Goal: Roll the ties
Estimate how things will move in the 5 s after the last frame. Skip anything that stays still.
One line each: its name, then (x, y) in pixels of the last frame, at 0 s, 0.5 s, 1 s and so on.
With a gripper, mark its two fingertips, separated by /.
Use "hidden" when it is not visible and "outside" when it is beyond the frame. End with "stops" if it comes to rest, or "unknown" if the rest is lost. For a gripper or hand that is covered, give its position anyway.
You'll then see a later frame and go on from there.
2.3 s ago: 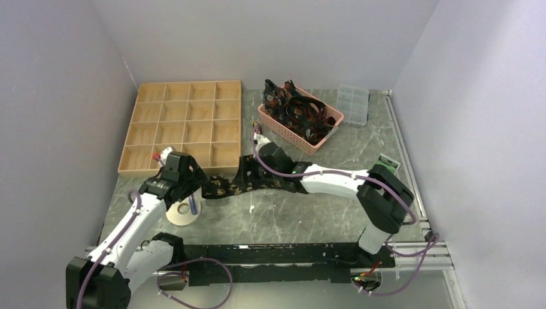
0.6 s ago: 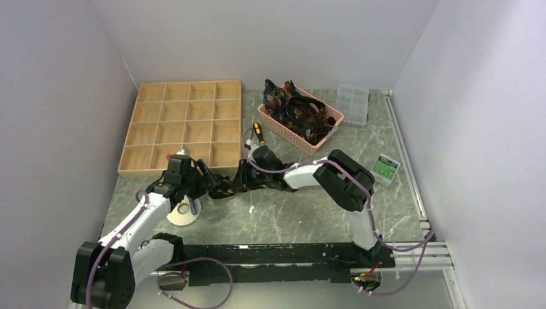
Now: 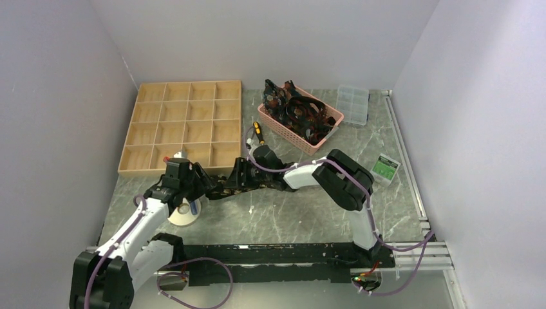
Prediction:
robot's left gripper: (203, 192)/(215, 184) (202, 198)/(214, 190) (198, 200)/(210, 192) (198, 196)/(211, 188) (209, 192)/(216, 188) (208, 191)/(209, 191) (203, 189)/(204, 189) (186, 192)/(205, 183) (191, 197)/(208, 188) (205, 188)/(220, 181) (196, 186)/(213, 179)
robot's right gripper: (224, 186)/(233, 187) (219, 189)/(223, 190) (215, 189)/(216, 190) (219, 191)/(221, 192) (220, 191)/(222, 191) (219, 185)/(228, 187) (239, 186)/(251, 185) (245, 191)/(258, 189) (255, 195)/(268, 192) stops

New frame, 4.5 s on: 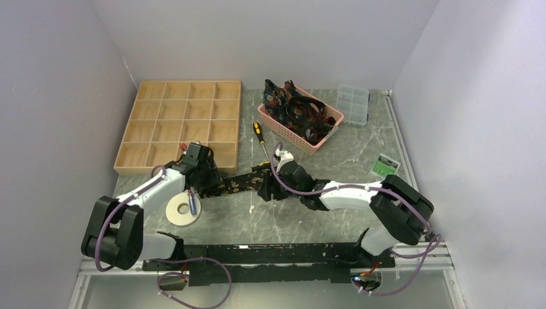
black tie with gold floral pattern: (244, 183) (244, 183) (244, 183) (246, 182) (249, 182) (253, 182) (262, 181) (271, 181) stops
robot's left gripper: (205, 188)/(220, 181) (197, 186)/(213, 179) (192, 190)/(209, 182) (193, 191)/(210, 182) (197, 193)/(213, 185) (201, 194)/(216, 186) (209, 194)/(224, 186) (226, 179)/(247, 175) (233, 182)/(256, 182) (220, 188)/(238, 189) (201, 194)/(220, 191)
robot's right gripper: (258, 193)/(271, 189) (258, 193)/(271, 189) (249, 193)/(262, 188) (271, 181)/(287, 178) (286, 169)/(298, 169) (298, 171)/(298, 171) (320, 171)/(320, 171) stops

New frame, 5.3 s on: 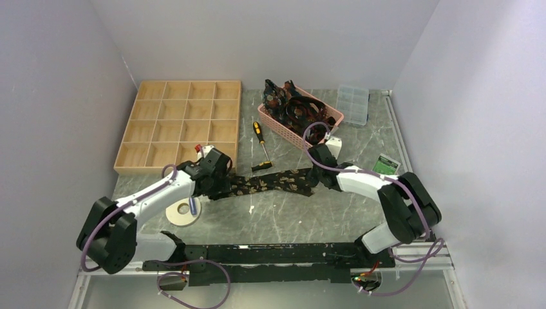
robot's left gripper: (201, 192)/(223, 189) (206, 192)/(228, 187) (216, 190)/(225, 188) (221, 208)/(221, 208) (214, 190)/(214, 190) (209, 193)/(209, 193) (207, 189)/(207, 189) (205, 186)/(205, 186) (194, 190)/(202, 184) (200, 184)/(215, 175) (203, 181)/(218, 173)
robot's right gripper: (316, 171)/(320, 172) (285, 169)/(296, 169) (280, 178)/(288, 177) (284, 185)/(291, 184) (286, 188)/(292, 188) (277, 199)/(282, 198) (286, 184)/(291, 185) (289, 182)/(296, 183) (285, 178)/(296, 178) (283, 183)/(297, 181) (309, 171)/(323, 174)

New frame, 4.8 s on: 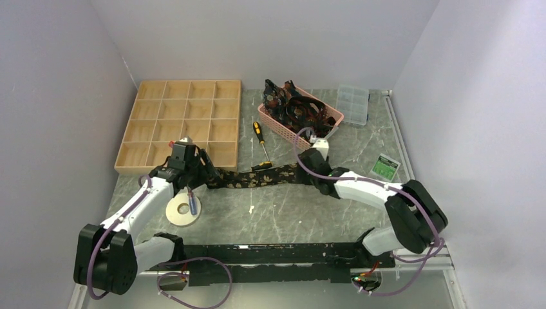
robot's left gripper: (203, 182)/(218, 173) (204, 184)/(218, 176) (205, 185)/(219, 176) (204, 186)/(218, 178) (203, 187)/(217, 178) (205, 185)/(222, 179) (208, 185)/(218, 182) (191, 183)/(206, 176) (188, 182)/(206, 173) (197, 183)/(216, 178) (194, 180)/(194, 180)
robot's right gripper: (299, 174)/(314, 175) (309, 175)/(321, 178) (312, 178)/(312, 178) (313, 164)/(313, 165) (312, 161)/(314, 161) (283, 158)/(296, 156) (266, 167)/(278, 165) (263, 167)/(274, 165) (260, 169)/(271, 167) (255, 174)/(266, 171) (271, 178)/(282, 177)

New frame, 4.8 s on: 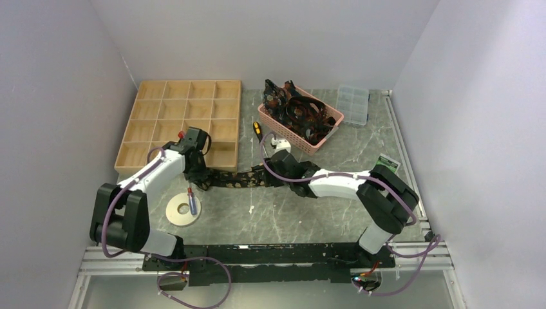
black tie with gold floral pattern: (260, 178) (260, 178) (260, 178) (260, 178) (279, 180) (290, 183) (288, 183) (277, 182) stops
robot's left gripper: (198, 180)/(201, 179) (191, 182)/(191, 182) (187, 184)/(189, 183) (176, 183)/(193, 176) (193, 180)/(213, 173) (223, 178)/(243, 180) (232, 181)/(235, 181) (193, 190)/(210, 184) (200, 184)/(223, 177) (209, 190)/(231, 188) (190, 191)/(203, 183)
robot's right gripper: (263, 178)/(274, 176) (273, 176)/(284, 175) (286, 174)/(296, 175) (291, 172)/(301, 174) (319, 172)/(327, 178) (319, 171)/(331, 176) (300, 183)/(313, 185) (307, 180)/(319, 183) (296, 179)/(307, 181) (314, 179)/(324, 183) (293, 182)/(303, 183)

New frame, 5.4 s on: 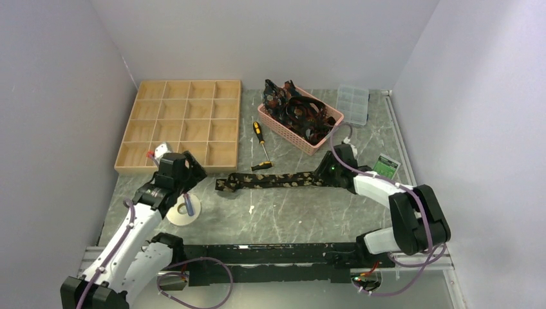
black tie with gold floral pattern: (282, 180) (293, 181) (294, 181) (291, 181) (291, 181) (291, 181) (291, 181) (291, 181) (291, 181) (292, 186) (299, 198)
robot's left gripper: (187, 184)/(205, 170) (241, 181)/(260, 182) (212, 188)/(225, 184) (185, 189)/(204, 179) (196, 182)/(221, 183) (196, 191)/(216, 185) (204, 202)/(222, 197) (197, 205)/(211, 193) (190, 212)/(203, 196) (189, 191)/(208, 181) (205, 193)/(226, 192)
robot's right gripper: (315, 173)/(324, 178) (305, 174)/(316, 177) (299, 177)/(308, 180) (301, 179)/(311, 181) (291, 184)/(303, 183) (281, 188)/(293, 186) (280, 191)/(292, 189) (286, 187)/(298, 187) (278, 178)/(289, 177) (278, 190)/(287, 188) (286, 203)/(298, 201)

